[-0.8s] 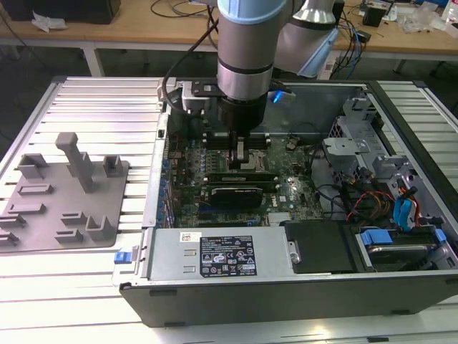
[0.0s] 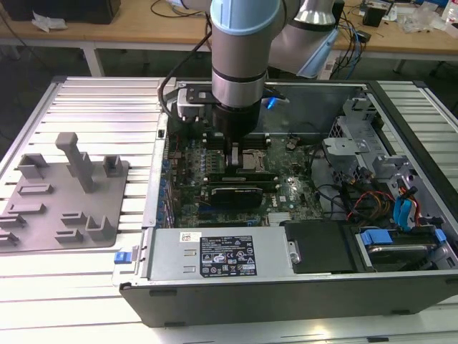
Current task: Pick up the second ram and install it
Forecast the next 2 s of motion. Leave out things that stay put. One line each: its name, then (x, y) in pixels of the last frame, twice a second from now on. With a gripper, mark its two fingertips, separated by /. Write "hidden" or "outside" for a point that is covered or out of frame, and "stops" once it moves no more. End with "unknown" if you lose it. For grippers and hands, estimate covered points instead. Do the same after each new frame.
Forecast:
gripper: (228, 178)/(228, 178) (228, 180)/(228, 180) (227, 181)/(227, 181) (228, 173)/(228, 173) (236, 169)/(236, 169)

